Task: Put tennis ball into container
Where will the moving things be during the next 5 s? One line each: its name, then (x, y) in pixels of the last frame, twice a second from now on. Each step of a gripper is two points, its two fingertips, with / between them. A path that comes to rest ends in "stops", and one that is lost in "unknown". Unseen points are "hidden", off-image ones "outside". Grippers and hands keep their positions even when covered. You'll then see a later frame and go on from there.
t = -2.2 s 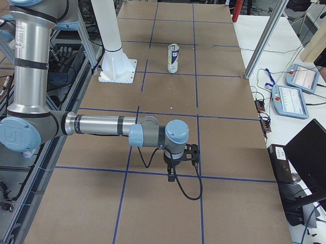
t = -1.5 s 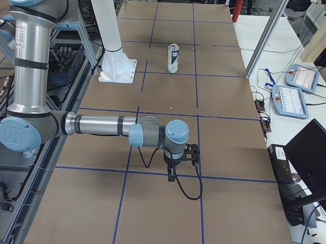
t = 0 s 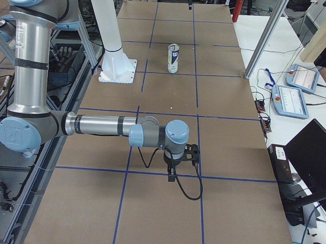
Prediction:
yellow tennis ball: hidden hidden hidden hidden hidden hidden hidden (173, 38) (174, 34) (175, 31) (177, 38)
robot's left gripper: (189, 9)/(189, 13) (184, 27)/(185, 32) (179, 38)/(181, 43) (176, 44)/(178, 50) (175, 46)/(176, 52) (174, 48)/(175, 54) (173, 50)/(174, 54) (173, 43)/(174, 47) (174, 35)/(176, 38) (174, 34)/(177, 37) (177, 41)/(180, 45)

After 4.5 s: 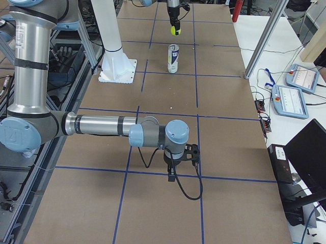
yellow tennis ball: (175, 30) (177, 37) (177, 43) (175, 46) (174, 47) stops
robot's left gripper: (174, 34)/(177, 37) (176, 41)/(180, 44) (175, 45)/(178, 49) (174, 45)/(178, 49) (173, 42)/(178, 48) (176, 35)/(178, 40) (189, 21)/(188, 26) (194, 4)/(191, 10) outside outside outside/(178, 0)

